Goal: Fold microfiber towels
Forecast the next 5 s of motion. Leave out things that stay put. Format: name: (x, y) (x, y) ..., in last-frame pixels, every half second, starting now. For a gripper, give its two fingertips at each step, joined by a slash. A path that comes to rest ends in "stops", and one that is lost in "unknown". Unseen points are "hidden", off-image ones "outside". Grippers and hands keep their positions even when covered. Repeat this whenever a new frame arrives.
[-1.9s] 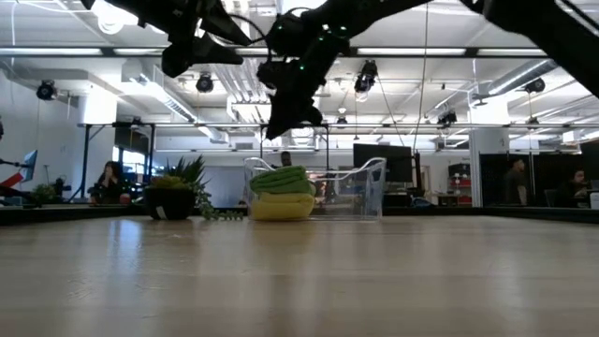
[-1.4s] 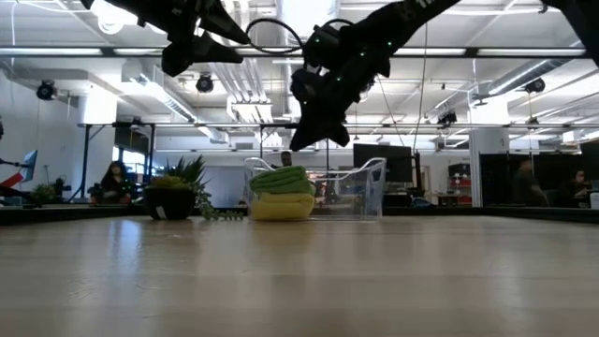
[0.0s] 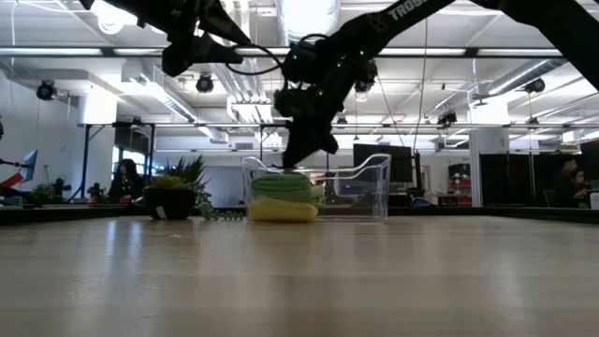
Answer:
robot's left gripper: (243, 60)/(250, 46) (242, 61)/(249, 47) (242, 61)/(250, 47) (243, 57)/(251, 44) (262, 56)/(270, 42) (281, 62)/(289, 46) (280, 58)/(288, 42) (280, 59)/(288, 43) (280, 59)/(288, 43) (285, 50)/(291, 32) (285, 50)/(291, 32)
robot's right gripper: (285, 168)/(285, 168) (286, 188)/(286, 188) (293, 134)/(293, 134) (353, 35)/(353, 35) (569, 21)/(567, 25) outside outside outside outside outside outside

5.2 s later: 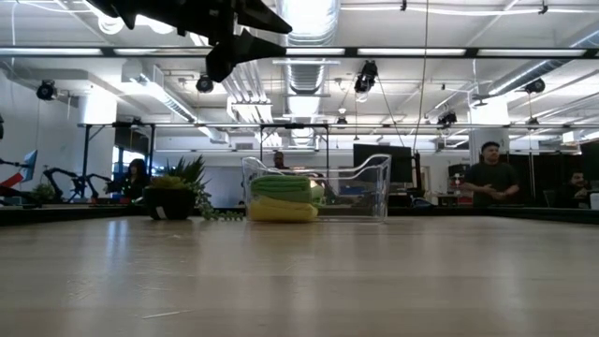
blue microfiber towel: hidden hidden hidden (554, 139) (461, 136) (368, 132) (328, 132) (329, 136) (332, 138) (327, 137) (326, 136)
robot's left gripper: (286, 50)/(291, 32) (286, 50)/(291, 31) (286, 48)/(291, 30) (288, 44)/(292, 23) (291, 31)/(293, 8) (291, 34)/(293, 2) (280, 79)/(289, 49) (280, 41)/(281, 39) (281, 27)/(281, 16) (293, 75)/(300, 40) (308, 70)/(324, 43)
robot's right gripper: outside outside outside (503, 68)/(503, 68) (365, 36)/(365, 36) (322, 27)/(322, 27) (314, 13)/(314, 13) (343, 18)/(343, 18) (339, 19)/(339, 19) (325, 11)/(325, 11) (325, 21)/(326, 21)

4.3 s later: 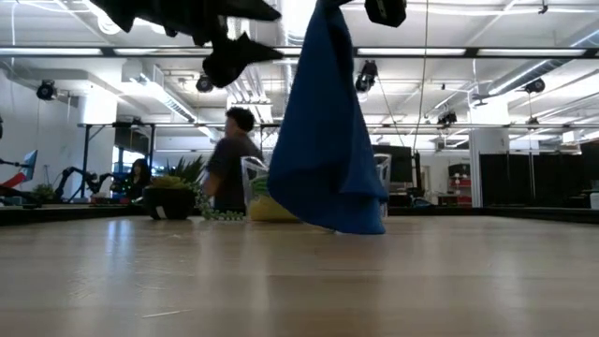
blue microfiber towel: (328, 138) (327, 136) (325, 135) (325, 132) (327, 126) (317, 127) (304, 130) (277, 145) (230, 137) (202, 133) (206, 98)
robot's left gripper: (281, 56)/(280, 23) (315, 68)/(327, 34) (298, 75)/(318, 54) (272, 97)/(295, 84) (265, 111)/(286, 100) (273, 119)/(274, 118) (257, 72)/(257, 72) (254, 22)/(254, 22) outside outside outside
robot's right gripper: (326, 8)/(326, 8) (324, 17)/(324, 17) (323, 19)/(323, 19) (321, 11)/(321, 11) (326, 5)/(326, 5) outside (350, 0)/(350, 0) outside outside outside outside

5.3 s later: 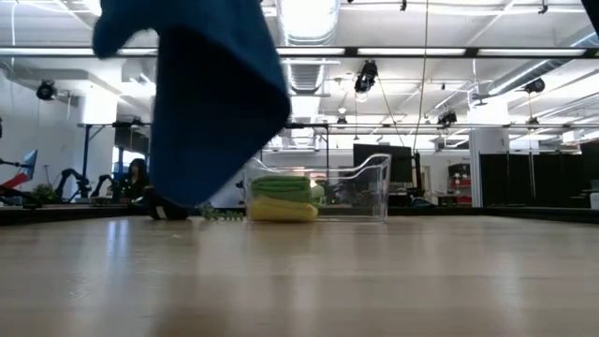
blue microfiber towel: (208, 77) (206, 36) (272, 23) (290, 27) (214, 63) (247, 105) (328, 150) (328, 152) (303, 193) (297, 203) (296, 205)
robot's left gripper: outside outside outside outside outside outside (261, 41)/(261, 41) (249, 74)/(249, 74) (208, 137)/(208, 137) (204, 152)/(204, 152) (203, 154)/(203, 154)
robot's right gripper: outside outside outside outside outside (285, 3)/(285, 3) (342, 60)/(342, 60) (360, 89)/(360, 89) (366, 118)/(366, 124) (381, 165)/(392, 178) (392, 201)/(406, 213)

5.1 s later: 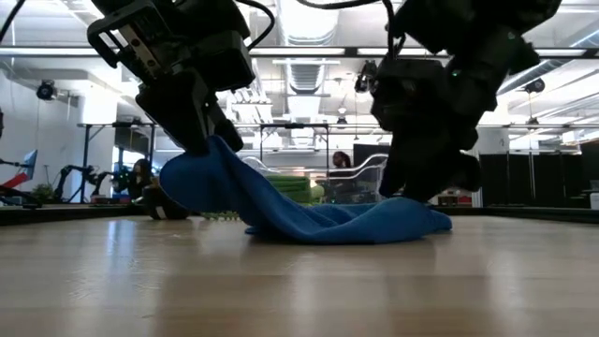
blue microfiber towel: (296, 206) (299, 209) (316, 160) (329, 139) (342, 126) (370, 155) (399, 183) (415, 195) (412, 203) (407, 213) (400, 214)
robot's left gripper: (203, 155)/(203, 155) (198, 162)/(198, 162) (197, 100)/(197, 100) (241, 36)/(241, 36) (247, 50)/(247, 50) (205, 130)/(205, 130) (232, 124)/(232, 124) (259, 147)/(259, 147) (273, 162)/(273, 162) (275, 178)/(275, 178) (283, 181)/(283, 181)
robot's right gripper: (385, 198)/(398, 213) (389, 196)/(389, 197) (384, 99)/(384, 99) (405, 53)/(405, 53) (430, 60)/(430, 60) (552, 145)/(552, 145) outside (592, 183)/(592, 183) (557, 194)/(557, 194) (520, 200)/(520, 200) (505, 204)/(505, 204)

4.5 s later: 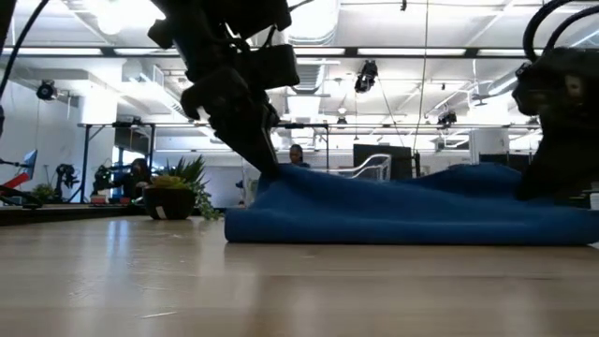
blue microfiber towel: (407, 213) (401, 214) (395, 214) (402, 222) (407, 228) (407, 228) (407, 228) (407, 228) (406, 228) (406, 225) (407, 222)
robot's left gripper: (275, 176)/(275, 176) (283, 181)/(283, 181) (280, 186)/(280, 186) (267, 189)/(271, 188) (245, 212)/(260, 195) (233, 225)/(254, 203) (247, 244)/(270, 221) (245, 246)/(268, 223) (252, 240)/(259, 233) (265, 226)/(266, 226) (308, 178)/(308, 178)
robot's right gripper: (521, 199)/(521, 199) (506, 204)/(506, 204) (496, 208)/(496, 208) (481, 180)/(490, 186) (453, 113)/(460, 131) (456, 130)/(463, 146) (447, 149)/(447, 163) (396, 163)/(396, 176) (361, 218)/(363, 226) (361, 235)/(363, 239) (366, 238)/(367, 242)

